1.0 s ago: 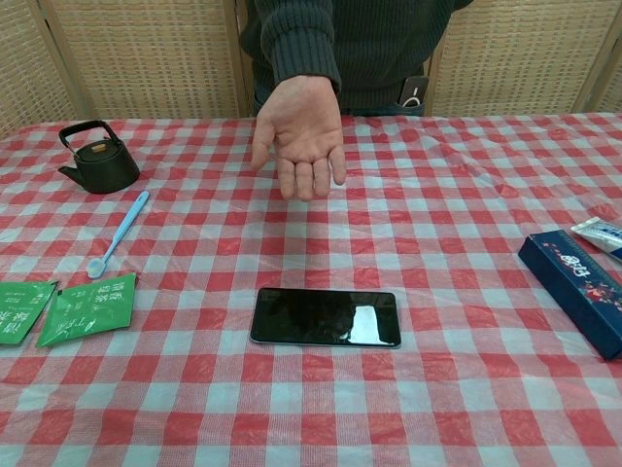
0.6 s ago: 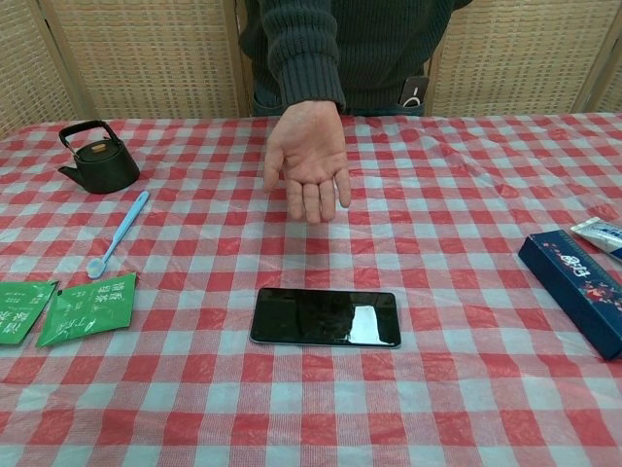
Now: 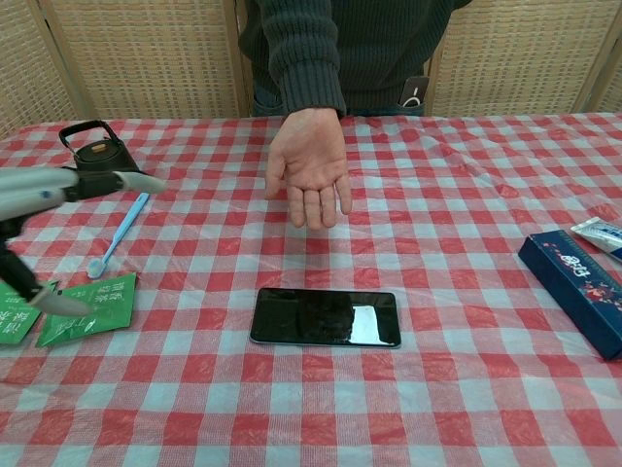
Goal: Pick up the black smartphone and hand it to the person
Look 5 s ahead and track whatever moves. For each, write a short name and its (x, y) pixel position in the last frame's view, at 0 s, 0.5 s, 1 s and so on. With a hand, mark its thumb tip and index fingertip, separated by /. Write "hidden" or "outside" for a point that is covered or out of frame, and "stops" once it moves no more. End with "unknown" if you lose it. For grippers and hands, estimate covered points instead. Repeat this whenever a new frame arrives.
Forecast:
black smartphone: (326, 317) (326, 317) (326, 317) (326, 317) (324, 317) (315, 306) (294, 240) (296, 148) (305, 156) (315, 170) (313, 173)
robot hand: (88, 310)/(163, 187) (237, 327)/(304, 225) (281, 347)/(340, 252) (299, 349)/(349, 262) (303, 354)/(343, 279) (297, 343)/(330, 276) (275, 281)/(312, 207) (283, 185)/(307, 113) (296, 184)/(315, 112) (306, 164)/(333, 57) (189, 103)/(219, 9)
human hand: (269, 197)/(297, 226) (272, 197)/(301, 224) (282, 199)/(313, 222) (276, 196)/(306, 219) (272, 193)/(301, 216) (268, 192)/(297, 215) (263, 189)/(292, 213) (257, 188)/(284, 212) (262, 189)/(287, 202) (262, 182)/(291, 202) (259, 179)/(288, 204)

